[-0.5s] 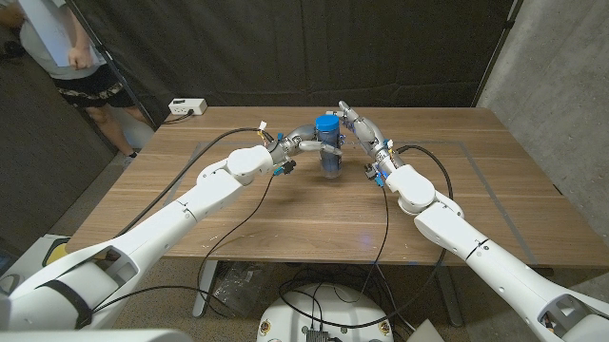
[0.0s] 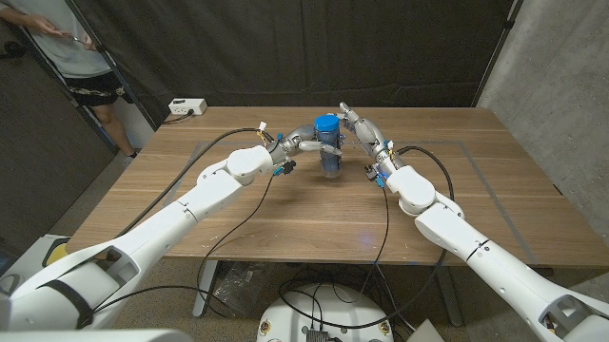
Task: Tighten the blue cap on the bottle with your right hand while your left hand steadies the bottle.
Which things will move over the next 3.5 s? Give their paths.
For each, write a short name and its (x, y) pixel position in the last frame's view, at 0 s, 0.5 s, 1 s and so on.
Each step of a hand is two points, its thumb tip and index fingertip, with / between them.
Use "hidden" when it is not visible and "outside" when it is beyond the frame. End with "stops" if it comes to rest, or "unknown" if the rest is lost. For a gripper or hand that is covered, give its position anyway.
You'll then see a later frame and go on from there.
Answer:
right robot hand: (328, 114)/(341, 104) (331, 115)/(345, 104) (334, 117)/(349, 104) (336, 119)/(351, 105) (331, 127)/(346, 109) (328, 132)/(343, 113) (336, 124)/(350, 111) (344, 118)/(358, 108)
human hand on the left: (69, 33)/(72, 39) (57, 44)/(58, 49) (45, 56)/(43, 59) (35, 64)/(31, 66) (31, 59)/(29, 64) (28, 56)/(27, 62) (28, 58)/(27, 65) (22, 61)/(22, 67)
human hand on the right: (84, 43)/(85, 48) (76, 42)/(76, 48) (67, 41)/(66, 48) (62, 40)/(60, 48) (68, 35)/(67, 43) (71, 32)/(71, 39) (67, 33)/(66, 40) (64, 38)/(63, 45)

